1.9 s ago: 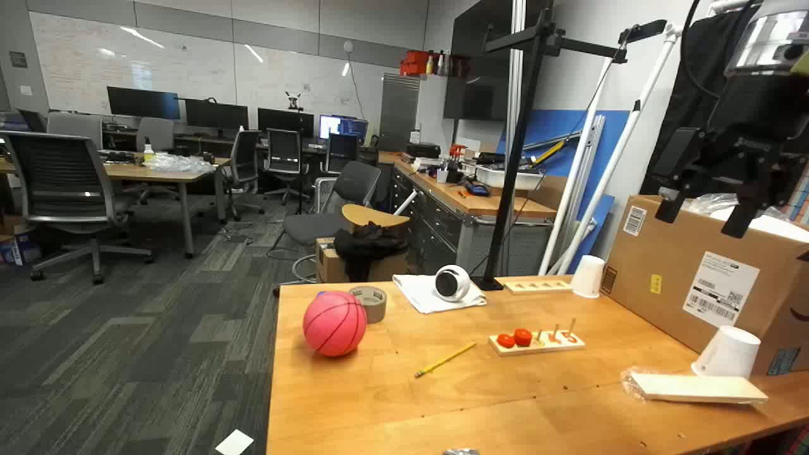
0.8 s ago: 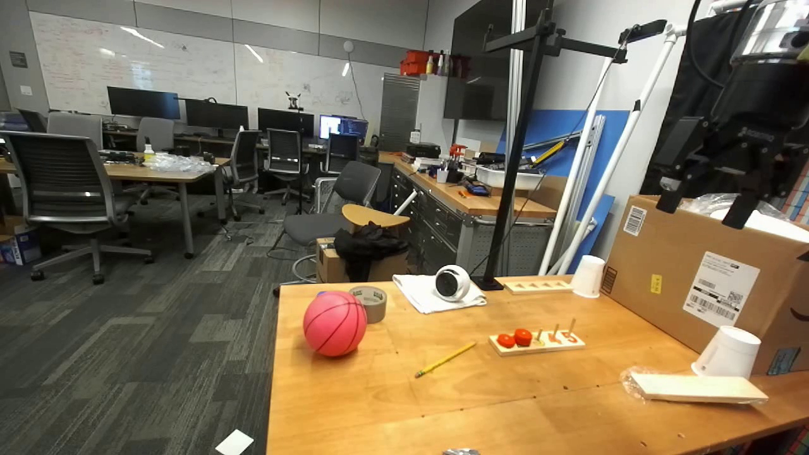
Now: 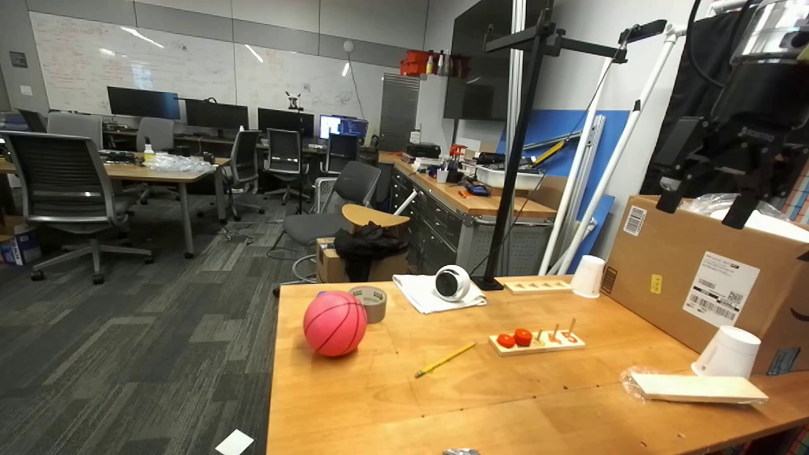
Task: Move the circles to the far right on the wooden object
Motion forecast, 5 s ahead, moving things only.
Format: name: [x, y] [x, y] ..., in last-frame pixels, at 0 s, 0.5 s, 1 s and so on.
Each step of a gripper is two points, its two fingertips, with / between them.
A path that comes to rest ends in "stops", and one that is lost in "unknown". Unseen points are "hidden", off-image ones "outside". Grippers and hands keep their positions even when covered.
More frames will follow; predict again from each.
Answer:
gripper: [730, 226]/[667, 212] [725, 233]/[664, 220] [636, 249]/[588, 246] [559, 274]/[520, 277] [529, 282]/[498, 286] [539, 287]/[511, 294] [544, 300]/[517, 308] [545, 314]/[519, 323] [544, 314]/[518, 322] [536, 325]/[512, 335] [525, 320]/[512, 336]

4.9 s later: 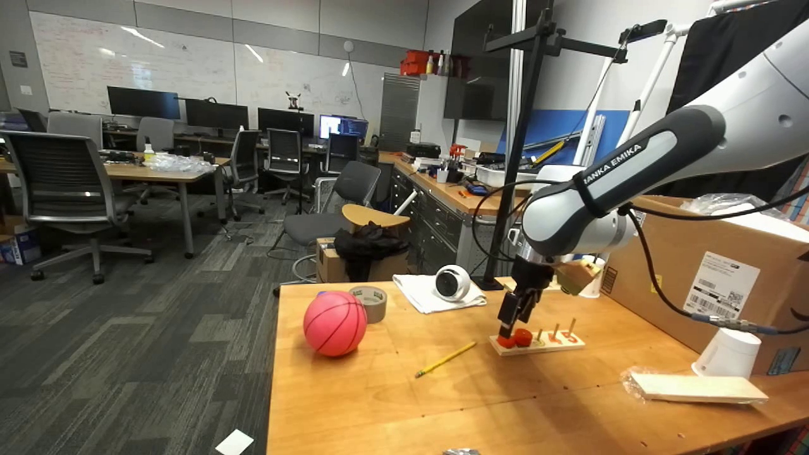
thick orange ring stack: [522, 337] [522, 339] [522, 338] [522, 337] [522, 337] [522, 337] [521, 333] [520, 326] [528, 310] [550, 297] [571, 297]
gripper: [523, 322]/[506, 337] [527, 318]/[522, 336] [511, 329]/[512, 349] [515, 322]/[518, 342] [522, 322]/[526, 343] [522, 326]/[526, 345] [520, 334]/[522, 343] [518, 326]/[520, 335] [523, 307]/[525, 317] [550, 292]/[550, 301] [571, 295]/[569, 303]

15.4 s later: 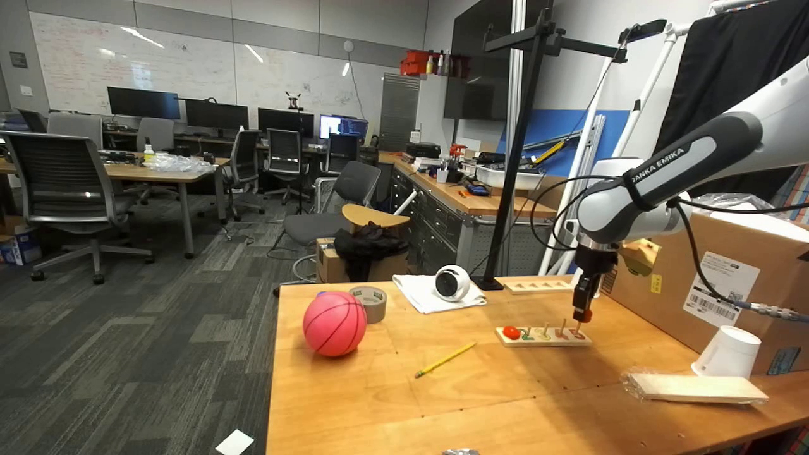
thick orange ring stack: [583, 315] [579, 324] [576, 332] stops
thin orange ring: [512, 332] [512, 332] [512, 332] [512, 332] [512, 333] [512, 333] [512, 334] [512, 333] [512, 331] [509, 328] [521, 309]
gripper: [584, 312]/[579, 319] [585, 313]/[579, 322] [582, 312]/[572, 328] [553, 300]/[544, 317] [523, 301]/[515, 319] [516, 313]/[508, 332] [513, 319]/[506, 337] [514, 325]/[508, 339] [513, 328]/[509, 336] [509, 325]/[506, 334] [513, 302]/[510, 310]

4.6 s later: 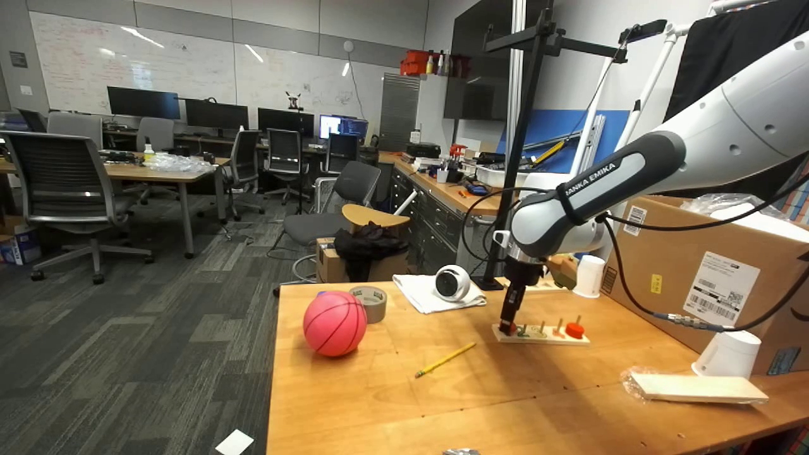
thin orange ring: [508, 327] [525, 304] [546, 293] [568, 299] [581, 310] [584, 316] [584, 317] [582, 316] [579, 312] [581, 322] [582, 325]
gripper: [509, 323]/[505, 332] [519, 296]/[515, 304] [549, 289]/[545, 297] [570, 295]/[565, 302] [585, 305]/[580, 312] [584, 315]/[579, 321] [585, 314]/[580, 321] [584, 313]/[578, 320] [581, 310]/[575, 316] [584, 318]/[578, 325] [584, 302]/[572, 314]

